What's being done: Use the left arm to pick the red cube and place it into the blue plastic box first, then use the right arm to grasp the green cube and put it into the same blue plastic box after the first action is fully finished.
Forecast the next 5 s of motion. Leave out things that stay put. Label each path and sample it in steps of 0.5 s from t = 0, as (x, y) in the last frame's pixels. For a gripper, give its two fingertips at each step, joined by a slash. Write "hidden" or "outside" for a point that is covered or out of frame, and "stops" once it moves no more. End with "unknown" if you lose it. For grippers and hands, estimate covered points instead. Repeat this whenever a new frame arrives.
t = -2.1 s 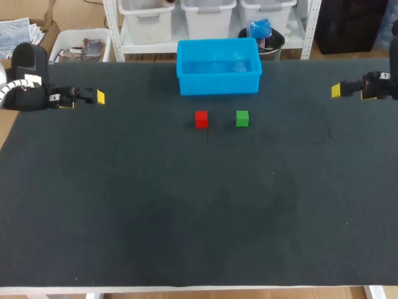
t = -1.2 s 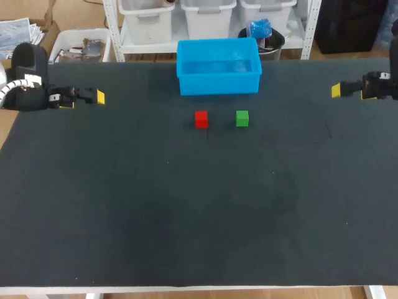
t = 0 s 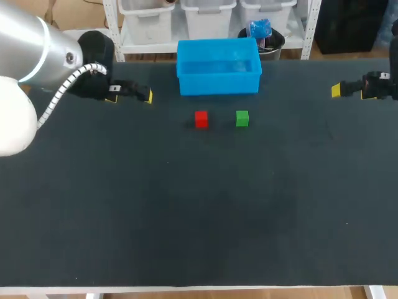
red cube: (201, 120) (201, 120) (201, 120) (201, 120) (201, 120) (201, 120) (201, 120) (201, 120) (201, 120) (203, 103) (200, 77)
robot's left gripper: (115, 99)/(147, 100) (149, 98)/(183, 98) (160, 92)/(195, 93) (166, 96)/(202, 95) (183, 99)/(218, 97) (183, 116)/(217, 113) (183, 120)/(216, 118) (182, 122)/(215, 121) (191, 122)/(206, 122) (198, 108)/(209, 109) (195, 73)/(207, 74)

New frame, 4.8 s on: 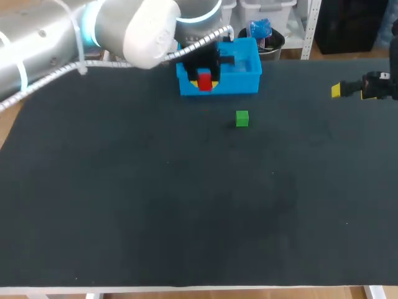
red cube: (205, 82) (194, 70) (188, 69) (189, 60) (196, 51) (198, 51) (202, 57) (210, 75) (218, 73) stops
robot's left gripper: (198, 84)/(210, 85) (189, 69)/(200, 72) (182, 70)/(193, 74) (184, 56)/(194, 60) (192, 51)/(201, 54) (195, 49)/(203, 52) (199, 54)/(207, 57) (199, 53)/(215, 59) (198, 36)/(223, 44) (190, 42)/(215, 51) (162, 63)/(186, 74)

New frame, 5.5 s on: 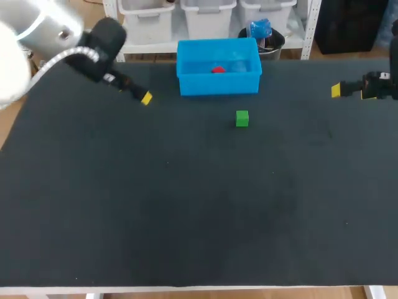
robot's left gripper: (121, 88)/(145, 101) (110, 97)/(131, 111) stops
robot's right gripper: (335, 94)/(362, 96) (335, 94)/(362, 96) (335, 94)/(362, 96) (277, 93)/(308, 91) (250, 97)/(283, 91) (250, 98)/(284, 93) (234, 102)/(270, 100) (231, 103)/(265, 101) (231, 114)/(264, 112) (229, 119)/(261, 118) (235, 121)/(250, 120)

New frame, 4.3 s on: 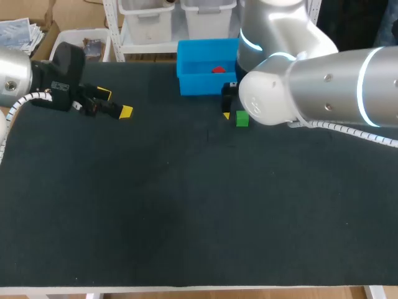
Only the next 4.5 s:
green cube: (242, 118) (242, 114) (243, 111) (247, 91) (250, 77) (250, 75) (248, 73) (244, 67) (241, 54) (241, 49)
robot's right gripper: (230, 117)/(262, 116) (231, 121)/(255, 119) (237, 119)/(248, 119) (240, 88)/(252, 88) (243, 78)/(255, 77) (241, 77)/(252, 76) (240, 76)/(252, 75) (236, 67)/(247, 66) (233, 52)/(244, 51) (234, 51)/(245, 50)

